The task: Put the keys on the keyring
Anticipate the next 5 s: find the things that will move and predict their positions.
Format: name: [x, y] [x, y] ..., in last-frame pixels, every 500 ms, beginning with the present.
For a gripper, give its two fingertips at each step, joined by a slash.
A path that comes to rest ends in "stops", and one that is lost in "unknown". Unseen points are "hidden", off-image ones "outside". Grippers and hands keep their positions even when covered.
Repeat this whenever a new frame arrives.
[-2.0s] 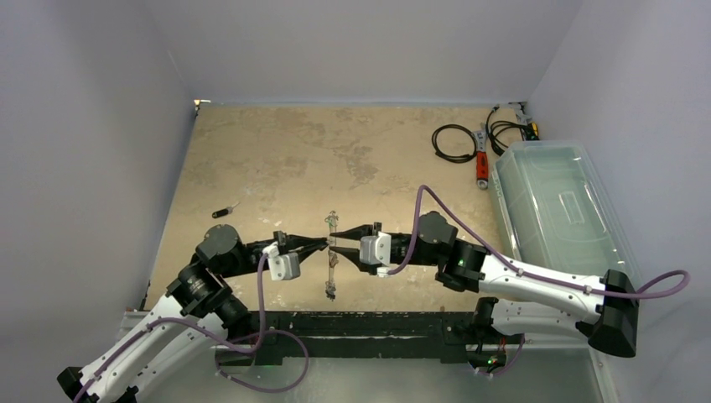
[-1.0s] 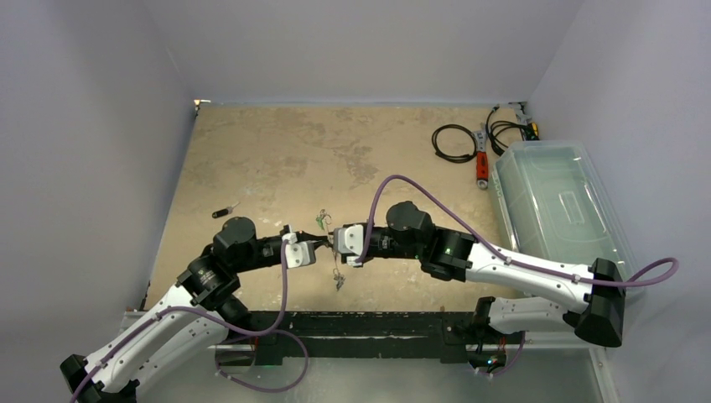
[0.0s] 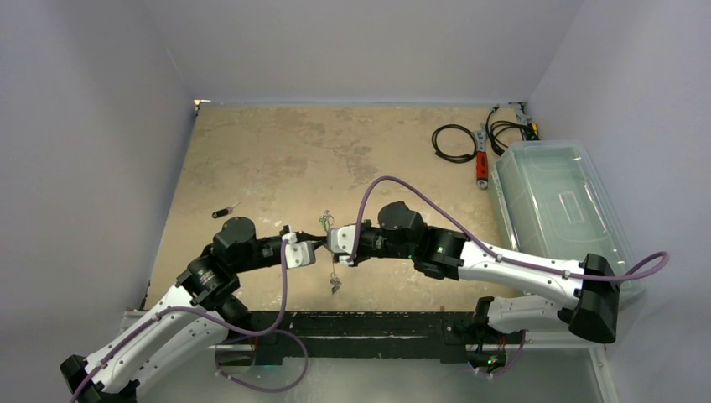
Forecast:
key with blue tag: [336, 284] [338, 279] [326, 289] [334, 292] [336, 294] [337, 296] [338, 298] [335, 298] [332, 298] [328, 297] [323, 295]
key with black tag: [333, 287] [336, 283] [322, 292] [330, 295] [334, 295] [335, 298] [335, 301] [333, 301] [329, 301] [325, 301] [320, 297]
robot's left gripper: [328, 238]/[328, 240] [319, 226]/[323, 241] [327, 234]/[329, 247] [329, 235]/[331, 249] [331, 242]/[331, 245] [333, 241]/[334, 254] [322, 240]/[325, 255] [323, 241]/[325, 256] [326, 242]/[327, 254] [326, 246]/[327, 250] [326, 245]/[326, 248]

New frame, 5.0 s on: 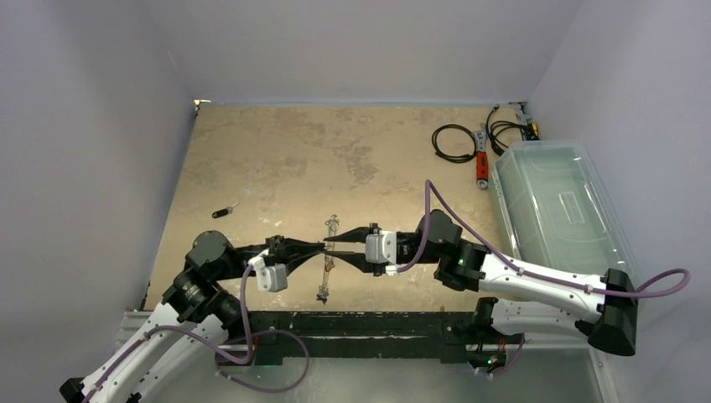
key with blue tag: [322, 295] [326, 291] [329, 288] stops
key with black tag: [320, 297] [325, 294] [327, 290] stops
robot's left gripper: [326, 245]/[326, 247] [327, 240]/[328, 242] [328, 239]/[328, 242] [328, 239]/[328, 242] [328, 240]/[328, 243] [323, 230]/[326, 243] [326, 231]/[328, 243] [327, 233]/[329, 244] [323, 230]/[327, 249] [324, 234]/[326, 247] [324, 235]/[326, 245]
robot's right gripper: [324, 251]/[323, 240] [327, 240]/[328, 223] [329, 249]/[328, 237] stops

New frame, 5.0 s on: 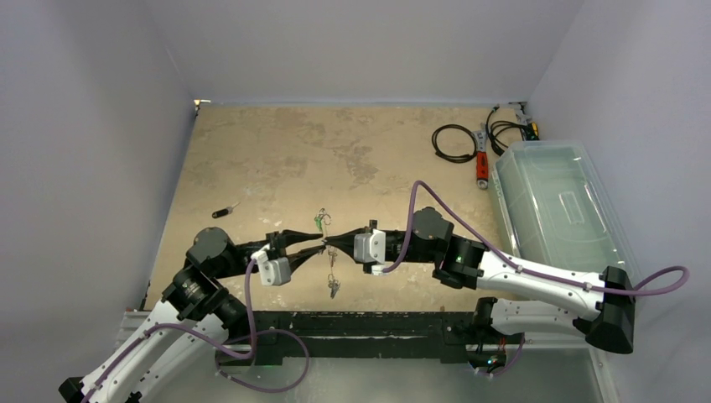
key with green tag: [318, 222] [313, 223] [309, 226] [310, 228] [306, 228] [309, 227] [313, 227] [320, 221] [333, 221] [328, 226] [315, 228]
key with blue tag: [334, 287] [337, 285] [341, 285] [348, 280] [345, 278] [344, 279] [343, 282] [342, 285] stops
key with black tag: [332, 291] [334, 288] [339, 288] [347, 284] [343, 280] [341, 282] [341, 285] [340, 287] stops
robot's left gripper: [325, 236]/[326, 246] [326, 240]/[327, 245] [325, 238]/[325, 241] [327, 238]/[328, 240] [327, 239]/[327, 242] [327, 240]/[327, 242] [326, 240]/[326, 242] [319, 224]/[324, 245] [328, 239]/[329, 249] [326, 228]/[329, 261] [298, 197]/[320, 238]

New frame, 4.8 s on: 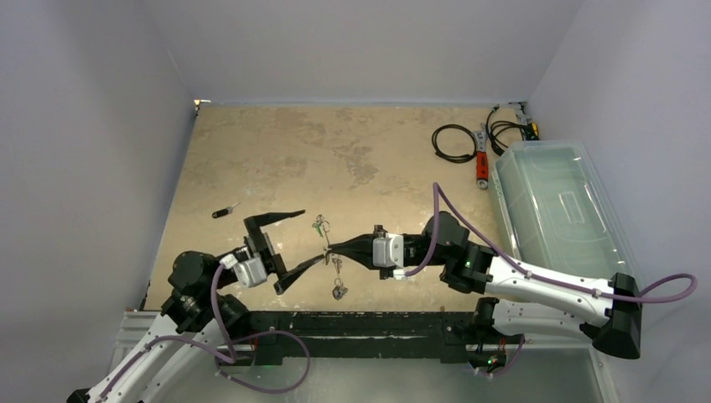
large metal keyring plate: [332, 255] [334, 251] [334, 242] [336, 238] [339, 235] [334, 234] [334, 235] [335, 235] [337, 236] [332, 235] [341, 244]
key with green tag: [318, 227] [310, 229] [314, 219] [326, 211] [338, 202] [312, 209] [321, 207] [337, 202] [341, 204] [329, 205] [332, 210]
key with blue tag: [340, 292] [350, 284] [345, 279] [339, 278] [333, 276] [351, 274] [339, 279] [328, 276] [330, 274] [334, 274] [359, 277]
key with black tag: [337, 294] [348, 287] [340, 280] [335, 279] [330, 278] [346, 277] [335, 283] [325, 278] [327, 275] [331, 276] [337, 283]
key with red tag: [337, 263] [337, 256] [338, 245] [338, 244] [338, 243] [339, 237] [338, 239] [336, 242] [336, 243] [333, 242] [355, 235]
key with black-framed label: [327, 257] [330, 249] [332, 238] [332, 234] [332, 231] [329, 227] [328, 227] [325, 224] [321, 221] [320, 223] [347, 238]
robot's left gripper: [306, 210]/[323, 254] [307, 200]/[323, 237] [321, 219]/[328, 250] [328, 216]/[335, 239] [331, 218]/[336, 237] [331, 221]/[334, 232] [329, 222]/[332, 231] [326, 220]/[329, 229] [320, 217]/[324, 226] [319, 218]/[322, 226] [321, 212]/[324, 217]
robot's right gripper: [328, 248]/[328, 248] [331, 240]/[331, 240] [333, 227]/[333, 227] [337, 218]/[337, 218] [333, 219]/[333, 219] [331, 221]/[331, 221] [331, 221]/[331, 221] [333, 219]/[333, 219] [331, 222]/[332, 220] [329, 228]/[332, 217] [341, 215]/[348, 202]

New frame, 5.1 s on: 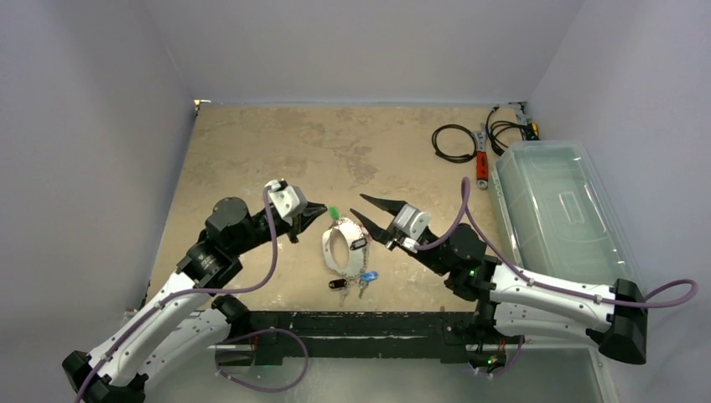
key with green tag: [334, 213] [349, 209] [349, 209] hidden hidden hidden hidden [355, 212] [355, 212] [353, 212] [344, 212]
key with blue tag: [368, 278] [389, 269] stops
key with black tag: [339, 285] [345, 279] [345, 279] [346, 279] [346, 279] [347, 279] stops
key with red tag: [363, 233] [375, 238] [375, 237] [376, 238] [378, 238] [379, 239] hidden hidden hidden hidden hidden
robot's left gripper: [325, 205]/[326, 207] [324, 186]/[325, 187] [304, 193]/[312, 200] [296, 192]/[311, 204] stops
robot's right gripper: [351, 208]/[359, 195] [362, 204]/[376, 190] [347, 224]/[363, 207] [350, 242]/[361, 228] [353, 242]/[360, 233] [357, 238]/[358, 236] [368, 242]/[369, 241] [373, 243]/[381, 236] [374, 250]/[388, 241] [377, 247]/[381, 244] [363, 237]/[363, 237]

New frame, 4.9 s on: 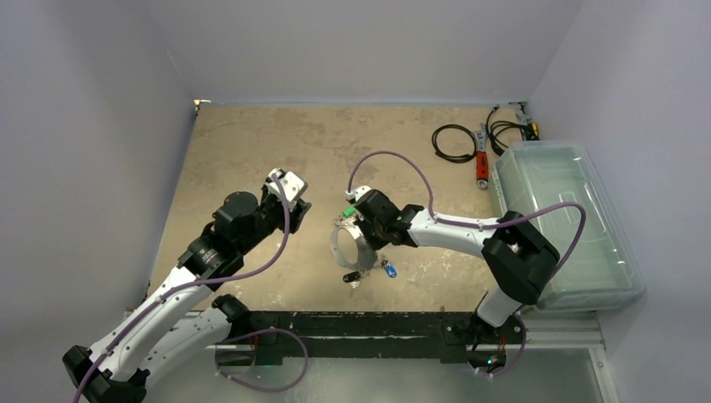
large metal keyring plate: [353, 246] [343, 244] [351, 239] [359, 232] stops
key with green tag: [349, 212] [323, 216] [330, 208] [339, 206] [339, 206] [339, 206] [339, 206] hidden [339, 206] stops
key with black tag: [351, 277] [352, 275] [353, 274] [360, 265] stops
robot's left gripper: [295, 191]/[309, 203] [294, 191]/[309, 203] [294, 191]/[309, 203] [295, 191]/[309, 203] [295, 191]/[310, 203] [295, 191]/[310, 203] [295, 191]/[310, 203] [294, 191]/[309, 203] [278, 183]/[310, 205] [267, 182]/[304, 198] [261, 181]/[298, 195]
robot's right gripper: [370, 241]/[370, 241] [363, 224]/[363, 224] [379, 231]/[379, 231] [384, 214]/[384, 214] [387, 208]/[398, 201] [351, 222]/[359, 216] [332, 237]/[341, 231] [296, 218]/[305, 212] [309, 192]/[333, 173] [384, 180]/[416, 171] [407, 187]/[437, 180]

